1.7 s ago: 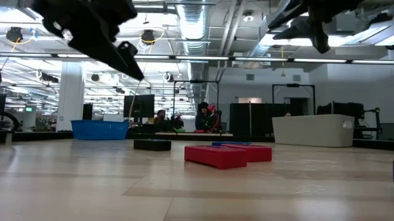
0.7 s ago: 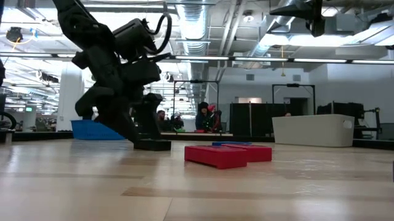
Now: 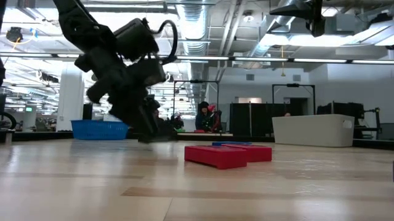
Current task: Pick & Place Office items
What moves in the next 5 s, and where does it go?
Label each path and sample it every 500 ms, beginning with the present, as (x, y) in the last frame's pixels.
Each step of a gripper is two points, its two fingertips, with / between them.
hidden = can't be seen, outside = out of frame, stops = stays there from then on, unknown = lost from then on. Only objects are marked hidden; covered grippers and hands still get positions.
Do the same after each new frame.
black rectangular block: (158, 136) (151, 120) (144, 105) (132, 94) (119, 93) (117, 91) (115, 90) (137, 115) (160, 139) stops
robot's left gripper: (160, 139)/(154, 138) (180, 83)/(185, 77) (153, 89)/(159, 82) (131, 96)/(136, 89) (120, 96)/(123, 88) (119, 93)/(122, 85) (118, 91)/(121, 82) (117, 89)/(120, 78) (120, 86)/(123, 74) (174, 64)/(183, 54) (187, 65)/(196, 63)

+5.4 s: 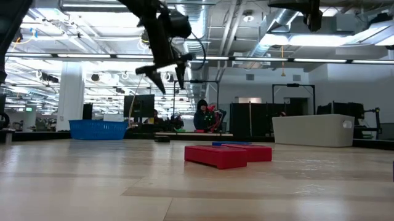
robot's left gripper: (165, 92)/(181, 89) (160, 117)/(178, 115) (158, 118)/(177, 117) (154, 126)/(175, 124) (154, 132)/(173, 130) (156, 138)/(174, 136) (198, 90)/(214, 77) (186, 72)/(195, 66) (181, 111)/(188, 111) (169, 117)/(175, 117) (161, 127)/(166, 124)
robot's right gripper: outside/(267, 6) outside/(266, 1) outside outside outside outside outside outside outside outside outside

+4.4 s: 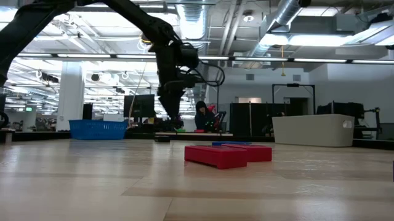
black rectangular block: (162, 139) (162, 139) (162, 139) (162, 139) (163, 135) (156, 113) (132, 101) (125, 107) (142, 97) (164, 72) (178, 31)
robot's left gripper: (171, 115)/(177, 116) (166, 122)/(171, 119) (162, 132)/(167, 132) (160, 136)/(165, 136) (160, 140)/(165, 142) (156, 113)/(173, 111) (118, 102)/(133, 95) (128, 110)/(135, 99) (131, 106)/(136, 95) (172, 72)/(175, 56) (185, 26)/(195, 13)

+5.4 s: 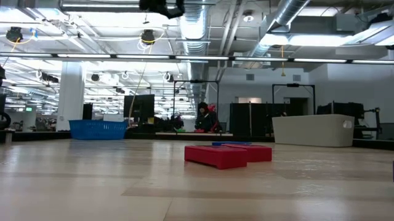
black rectangular block: (173, 13) (160, 13) (151, 29) (153, 61) (155, 93) (114, 104) (116, 110) (118, 108) (114, 103) (111, 97) (111, 96)
robot's left gripper: (171, 14)/(185, 10) (156, 7)/(170, 8) (156, 17)/(169, 16) (169, 60)/(182, 64) (146, 92)/(163, 94) (106, 105)/(121, 104) (116, 113)/(125, 105) (115, 112)/(124, 104) (110, 108)/(120, 99) (104, 99)/(115, 90) (102, 87)/(116, 76)

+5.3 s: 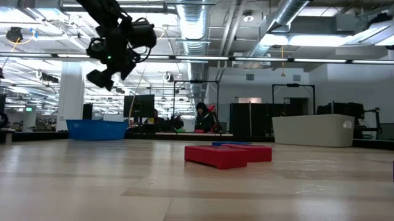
robot's left gripper: (109, 89)/(122, 79) (142, 78)/(157, 66) (183, 65)/(194, 49) (191, 66)/(207, 50) (181, 82)/(198, 69) (172, 113)/(183, 97) (186, 84)/(184, 56) (184, 30)/outside outside (153, 49)/(136, 21) (196, 104)/(160, 109)

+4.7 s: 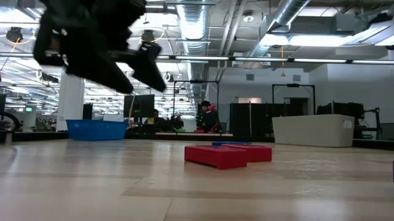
red rectangular block: (215, 157) (215, 157) (215, 157) (218, 156) (223, 155) (190, 134) (166, 93) (143, 81) (123, 84) (115, 89) (108, 93)
robot's left gripper: (164, 88)/(134, 90) (208, 122)/(172, 127) (217, 129)/(195, 133) (219, 143)/(194, 150) (222, 158)/(204, 162) (170, 141)/(160, 137) (154, 96)/(163, 86) (146, 85)/(152, 75) (125, 88)/(129, 80) (113, 97)/(116, 89) (106, 102)/(109, 93)

